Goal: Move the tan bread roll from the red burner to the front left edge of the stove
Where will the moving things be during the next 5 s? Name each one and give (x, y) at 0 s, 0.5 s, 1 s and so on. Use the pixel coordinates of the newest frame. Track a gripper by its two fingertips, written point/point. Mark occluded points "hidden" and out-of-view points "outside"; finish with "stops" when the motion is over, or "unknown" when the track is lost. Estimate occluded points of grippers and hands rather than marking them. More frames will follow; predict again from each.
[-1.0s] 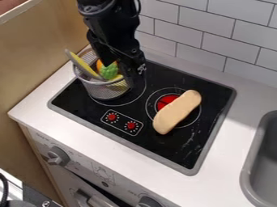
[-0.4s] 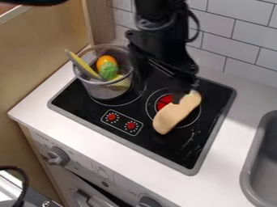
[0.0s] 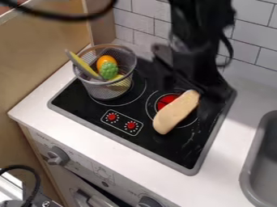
tan bread roll: (177, 112) (177, 112) (177, 112) (177, 112) (176, 112) (175, 111) (176, 102) (163, 92) (140, 81) (105, 76) (75, 78)
black robot gripper: (203, 114)/(165, 92) (178, 124)/(156, 98) (169, 129)/(155, 102) (171, 132)/(155, 106) (172, 131)/(159, 110) (171, 128)/(161, 112) (173, 115)/(164, 99) (160, 103)/(150, 87) (134, 92)/(125, 77) (95, 88)/(90, 73) (61, 90)/(61, 73)

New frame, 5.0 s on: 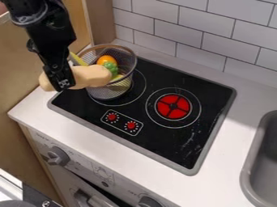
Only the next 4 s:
tan bread roll: (75, 78) (77, 86) (78, 95) (74, 104) (62, 106) (66, 110) (65, 116) stops
black robot gripper: (61, 90)/(61, 73) (60, 96)/(64, 80) (60, 104)/(65, 88) (59, 113)/(64, 97) (48, 118)/(54, 102) (53, 125)/(62, 98) (55, 122)/(65, 94) (58, 113)/(67, 86) (60, 103)/(69, 77)

